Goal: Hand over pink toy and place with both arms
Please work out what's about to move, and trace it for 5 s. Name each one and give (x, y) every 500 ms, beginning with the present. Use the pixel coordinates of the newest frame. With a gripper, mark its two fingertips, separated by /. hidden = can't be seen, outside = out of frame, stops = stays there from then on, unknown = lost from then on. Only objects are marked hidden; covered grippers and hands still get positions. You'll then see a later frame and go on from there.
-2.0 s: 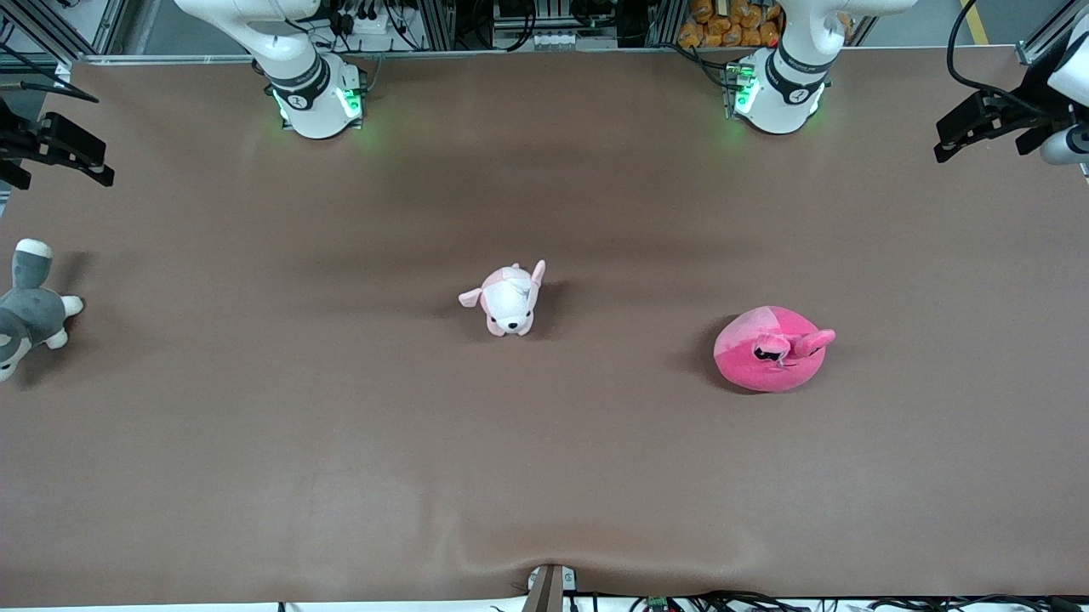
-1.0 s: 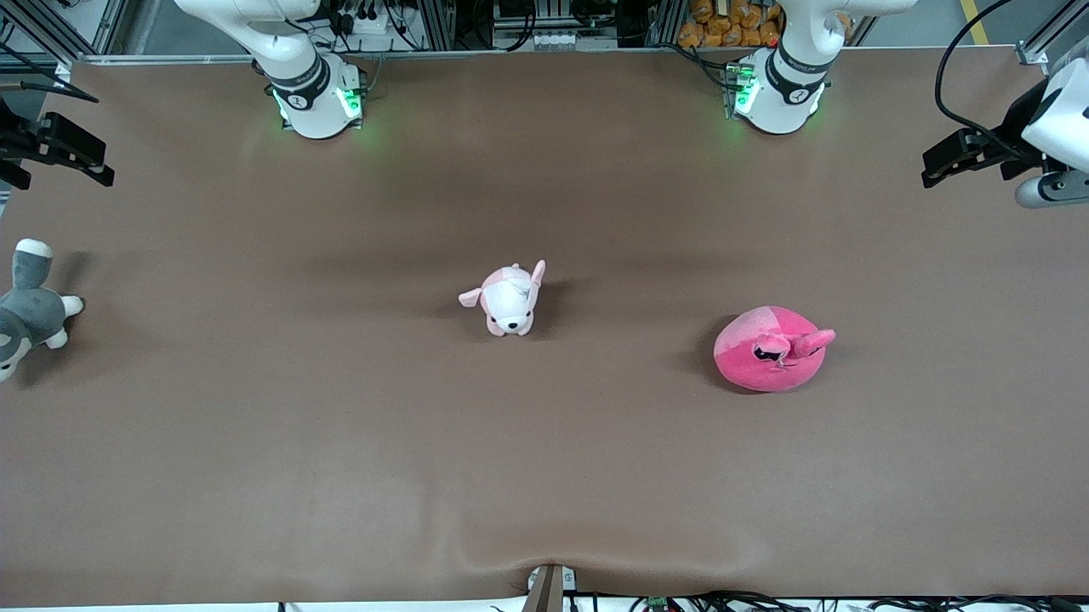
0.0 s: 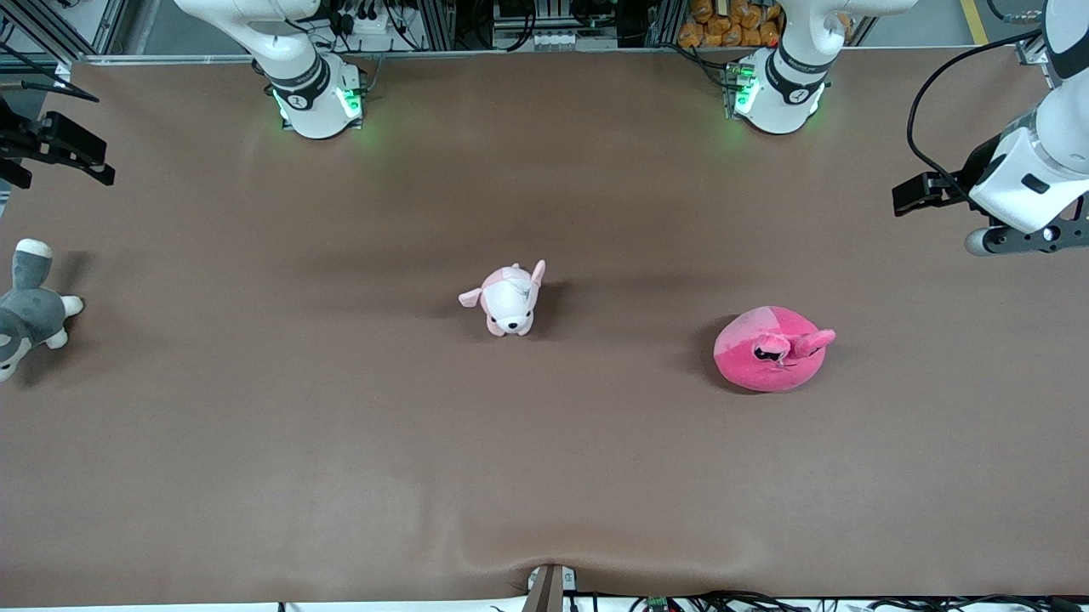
robot's left gripper: (902, 214)/(972, 205) (904, 239)/(974, 230) (913, 263)/(978, 241) (917, 282)/(961, 241) (899, 302)/(921, 248) (873, 327)/(871, 268) (856, 336)/(847, 278) (850, 347)/(838, 292) (843, 356)/(830, 302) (833, 355)/(821, 309) (829, 358)/(818, 319)
robot's right gripper: (32, 181)/(110, 178) (32, 181)/(110, 178) (32, 181)/(110, 178) (33, 181)/(110, 178) (33, 181)/(110, 177) (33, 181)/(110, 177) (33, 179)/(110, 176) (45, 173)/(118, 169) (53, 171)/(123, 169) (68, 160)/(134, 163) (72, 159)/(136, 168)

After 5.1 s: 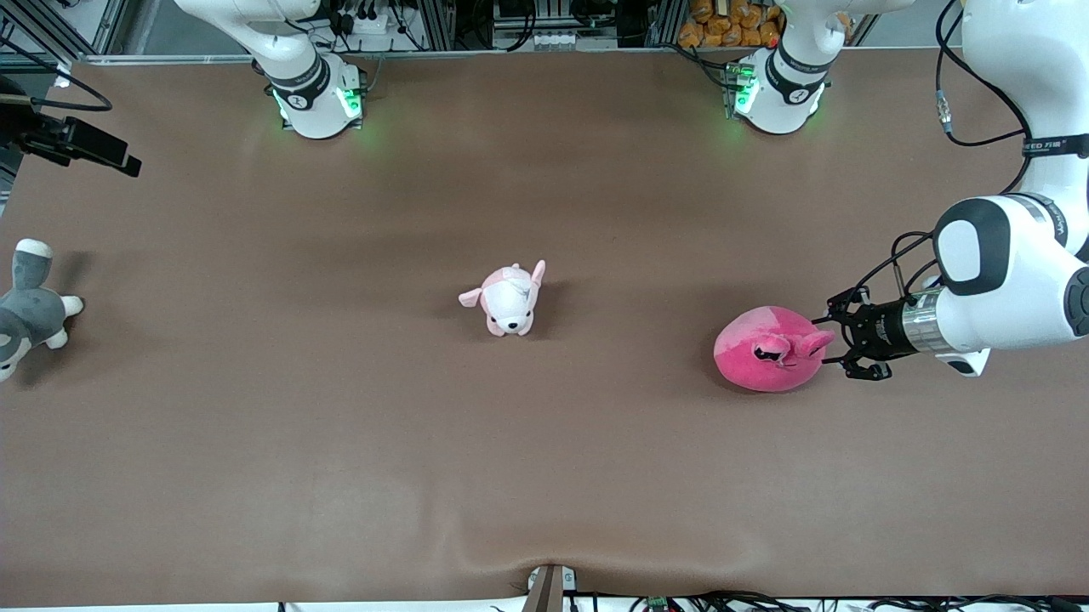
round bright pink plush toy: (771, 348) (770, 350) (766, 356) (744, 342) (689, 316) (642, 295) (607, 268) (606, 288) (561, 306) (482, 323) (364, 336)
robot's left gripper: (827, 358)/(818, 320) (816, 350)/(812, 337) (807, 348)/(805, 342) (783, 333)/(782, 326) (730, 304)/(729, 298) (670, 276)/(670, 269) (629, 248)/(629, 241) (620, 241)/(620, 234) (619, 239)/(619, 230) (684, 244)/(686, 191) (773, 245)/(787, 183)
robot's right gripper: (73, 159)/(137, 169) (82, 159)/(142, 173) (148, 155)/(188, 189) (304, 167)/(324, 222) (465, 197)/(462, 258) (549, 216)/(535, 274) (584, 234)/(565, 288) (580, 261)/(574, 279) (565, 264)/(563, 272) (475, 302)/(471, 309) (326, 311)/(322, 319)

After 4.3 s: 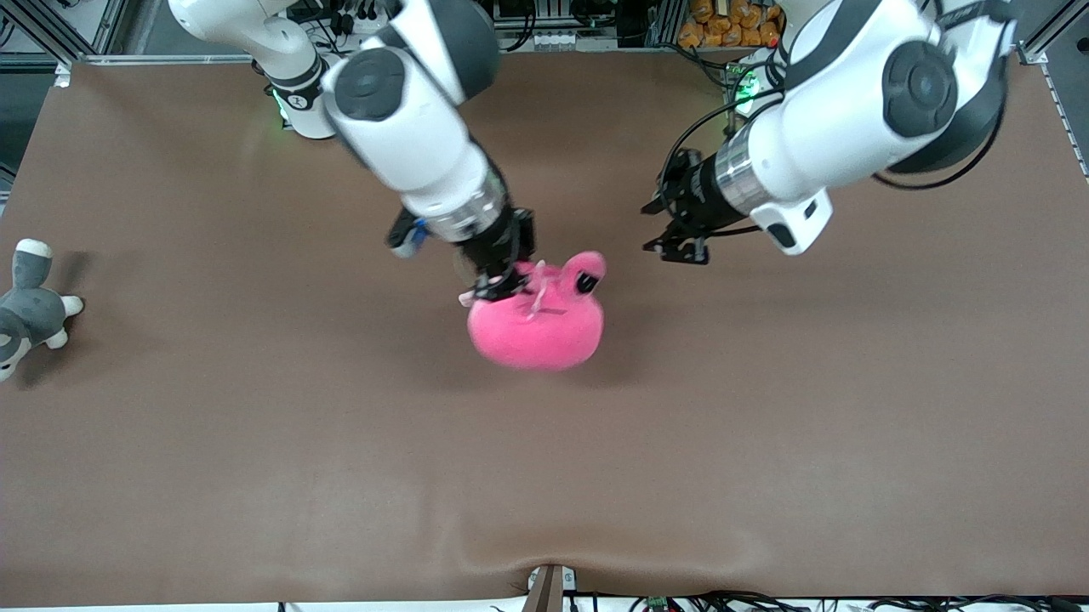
round bright pink plush toy: (538, 316) (420, 330) (302, 343) (273, 326) (258, 309) stops
robot's left gripper: (649, 243)/(647, 211) (732, 251)/(737, 188) (808, 235)/(833, 178) (856, 222)/(899, 175) (869, 212)/(931, 184) (904, 200)/(973, 177) (906, 191)/(977, 170) (903, 184)/(974, 162) (908, 156)/(979, 140) (910, 142)/(982, 128) (927, 142)/(1002, 134)
robot's right gripper: (531, 283)/(528, 290) (399, 313)/(394, 321) (255, 318)/(252, 327) (226, 307)/(226, 314) (212, 294)/(213, 301) (195, 281)/(200, 313) (148, 247)/(167, 303) (93, 178)/(134, 213) (20, 172)/(104, 170) outside/(82, 171) (4, 173)/(88, 162)

